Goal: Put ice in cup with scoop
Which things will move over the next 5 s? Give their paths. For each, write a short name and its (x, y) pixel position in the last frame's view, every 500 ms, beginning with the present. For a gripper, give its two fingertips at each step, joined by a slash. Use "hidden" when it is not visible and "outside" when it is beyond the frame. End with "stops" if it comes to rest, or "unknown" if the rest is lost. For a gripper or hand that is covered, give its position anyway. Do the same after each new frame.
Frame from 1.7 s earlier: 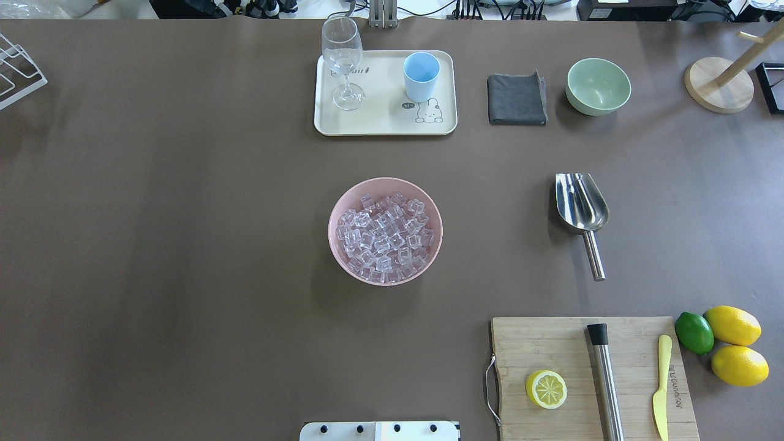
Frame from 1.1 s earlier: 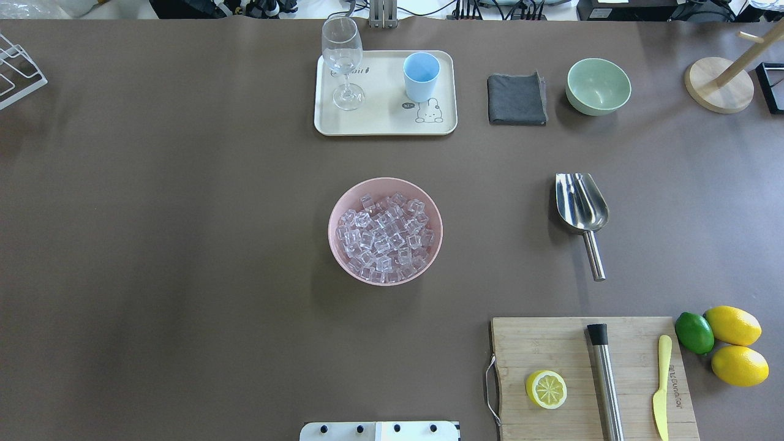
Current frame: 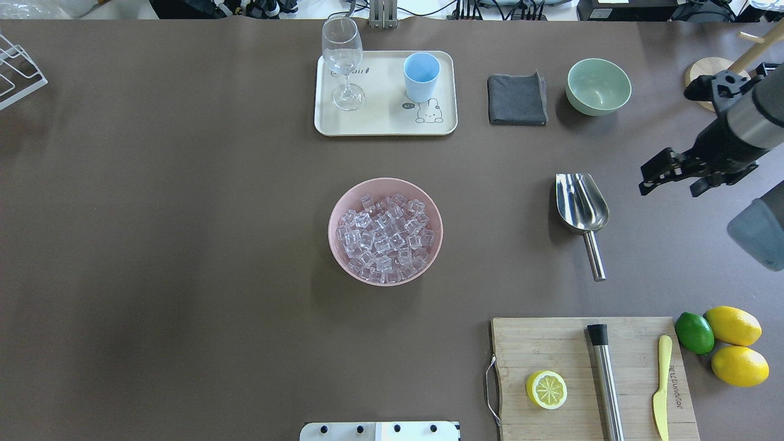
metal scoop: (583, 214) (583, 214) (583, 214) (583, 214) (583, 214) (590, 196) (597, 177) (605, 159) (621, 142) (605, 141) (581, 161)
robot's left gripper: outside outside outside/(31, 187) (105, 207)/(149, 212) (192, 227)/(226, 239) (243, 216)/(264, 249) (276, 203)/(288, 245) (276, 205)/(286, 252) (285, 221)/(294, 265) (311, 208)/(322, 250) (336, 194)/(348, 236)
robot's right gripper: (643, 192)/(690, 193) (573, 238)/(620, 240) (566, 261)/(612, 261) (569, 263)/(614, 263) (570, 263)/(600, 265) (580, 270)/(591, 271) (580, 261)/(590, 261) (612, 217)/(622, 216) (627, 203)/(637, 202) (627, 201)/(636, 198) (624, 211)/(630, 203)

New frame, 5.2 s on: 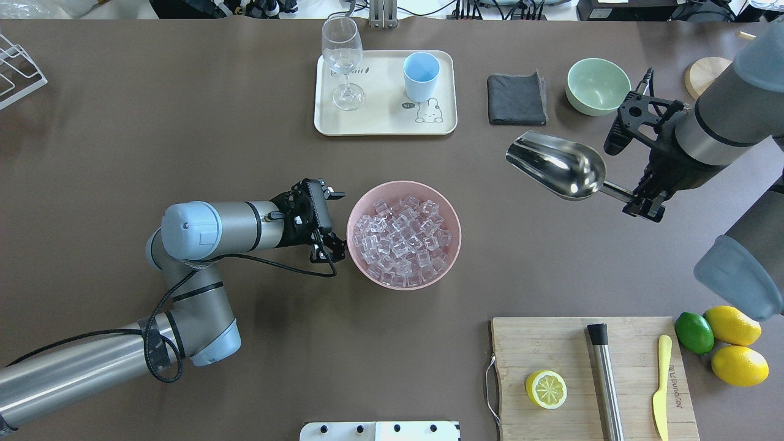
metal scoop: (571, 172) (560, 181) (552, 191) (548, 194) (532, 197) (525, 200) (522, 202) (518, 205) (510, 209) (499, 213) (487, 216)
pink bowl of ice: (404, 235) (405, 237) (407, 237) (412, 234) (414, 235) (419, 236) stops
small cluster of clear ice cubes: (404, 233) (405, 234) (407, 235) (412, 232) (414, 233) (419, 234) (420, 234) hidden hidden hidden hidden
robot's left gripper: (344, 200)/(355, 242) (352, 228)/(359, 271) (360, 231)/(368, 274) (366, 229)/(374, 272) (367, 234)/(376, 276) (373, 237)/(382, 279) stops
robot's right gripper: (627, 213)/(631, 203) (624, 220)/(626, 209) (619, 216)/(620, 204) (620, 213)/(620, 201) (603, 202)/(602, 190) (593, 198)/(591, 187) (577, 200)/(575, 190) (582, 205)/(580, 195) (573, 215)/(571, 205) (564, 219)/(563, 208) (547, 220)/(546, 209)

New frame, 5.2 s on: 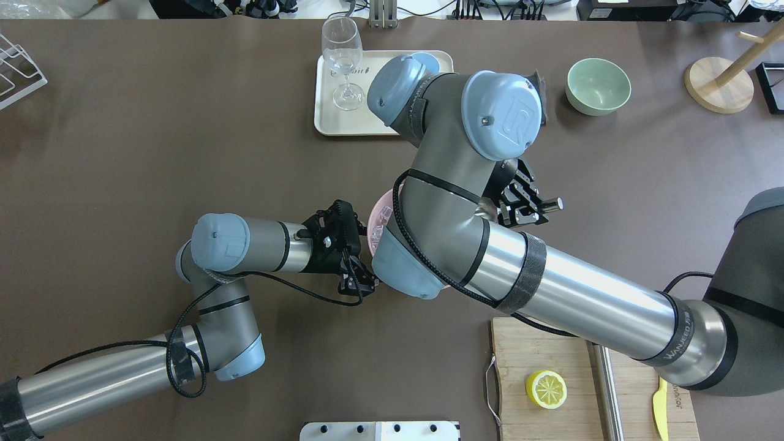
metal scoop: (481, 217) (474, 219) (466, 221) (460, 222) (455, 223) (449, 224) (449, 226) (457, 228) (460, 228) (456, 225) (453, 220)
pink bowl of ice: (424, 236) (424, 234) (424, 232) (424, 229) (424, 226) (422, 225) (420, 224) (422, 222) (424, 221) stops
small cluster of clear ice cubes: hidden hidden hidden hidden hidden (400, 221) (400, 222) (408, 220) (412, 216) (409, 210) (407, 202)
robot's left gripper: (376, 236)/(385, 278) (376, 234)/(386, 277) (376, 234)/(385, 277) (375, 235)/(385, 277) (375, 235)/(385, 277) (372, 232)/(382, 274) (366, 223)/(379, 264) (366, 220)/(380, 260) (366, 221)/(380, 261) (368, 219)/(382, 260) (373, 218)/(388, 258)
robot's right gripper: (543, 222)/(542, 211) (533, 226)/(533, 215) (523, 228)/(523, 217) (520, 230)/(521, 219) (517, 232)/(518, 221) (506, 233)/(508, 222) (508, 239)/(510, 228) (519, 243)/(521, 233) (515, 245)/(517, 234) (511, 246)/(513, 236) (507, 248)/(510, 237)

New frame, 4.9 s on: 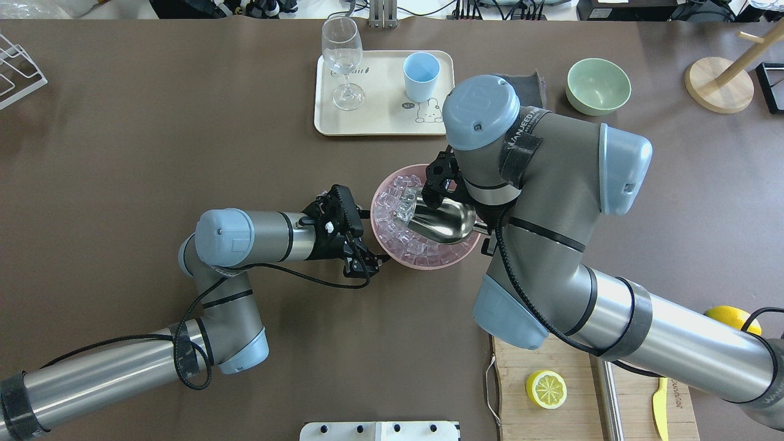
metal scoop: (453, 222) (452, 213) (446, 177) (437, 140) (450, 124) (470, 117) (475, 92) (471, 78) (466, 79) (461, 83) (455, 85)
small cluster of clear ice cubes: (407, 203) (408, 193) (403, 157) (417, 132) (454, 138) (470, 127) (473, 98) hidden hidden hidden (443, 88)
robot's left gripper: (373, 218)/(387, 258) (373, 218)/(388, 258) (373, 219)/(387, 259) (372, 220)/(386, 260) (370, 220)/(384, 261) (368, 220)/(382, 260) (340, 201)/(353, 242) (278, 173)/(291, 211) (201, 146)/(219, 179) (95, 128)/(126, 149) outside/(28, 137)
robot's right gripper: (508, 248)/(511, 237) (508, 246)/(512, 236) (502, 224)/(507, 214) (484, 196)/(491, 187) (492, 187)/(499, 179) (507, 177)/(515, 171) (502, 141)/(510, 136) (497, 118)/(506, 114) (498, 118)/(507, 114) (487, 125)/(496, 120) (487, 124)/(496, 119)

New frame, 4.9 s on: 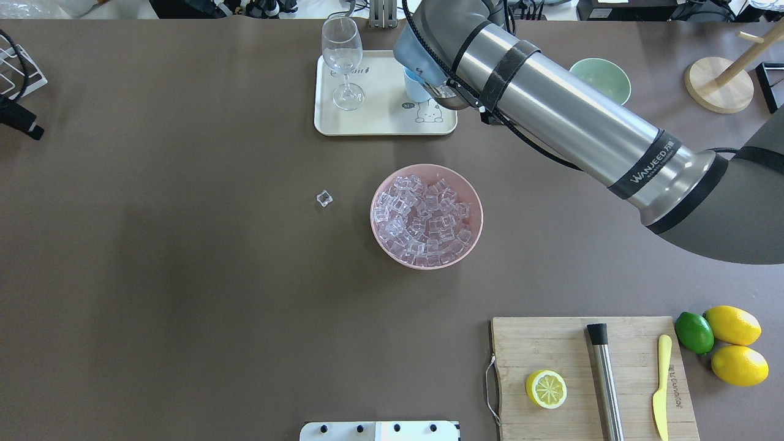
metal scoop: (456, 86) (455, 83) (459, 76) (463, 76) (480, 61) (536, 80) (597, 132) (619, 190) (608, 206) (604, 215) (603, 218)
small cluster of clear ice cubes: (445, 89) (437, 80) (430, 74) hidden hidden hidden hidden hidden hidden hidden hidden
robot's left gripper: outside/(41, 137) outside outside outside outside outside outside stops
robot's right gripper: (487, 125)/(496, 120) (484, 118)/(494, 113) (488, 106)/(497, 102) (498, 105)/(507, 100) (512, 87)/(521, 82) (567, 111)/(578, 106) (629, 190)/(641, 187) (624, 250)/(635, 250) (611, 263)/(621, 262) (607, 271)/(618, 271) (603, 274)/(614, 274)

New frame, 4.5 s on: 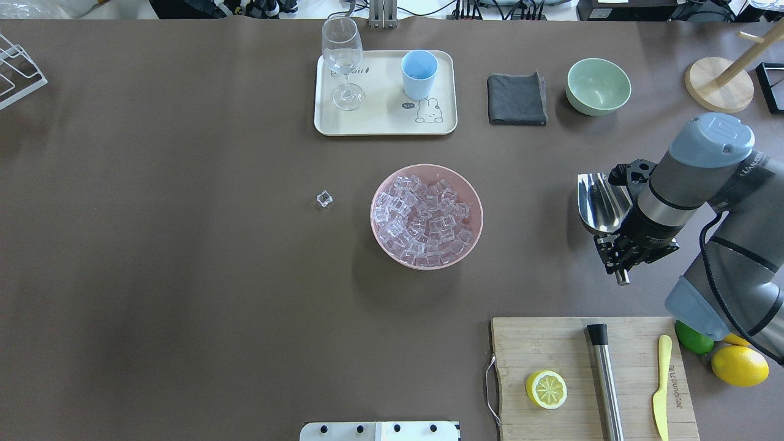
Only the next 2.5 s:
robot's right gripper: (607, 271)/(618, 271) (603, 274)/(614, 274) (594, 268)/(622, 268) (619, 207)/(667, 210) (718, 154)/(766, 143) outside

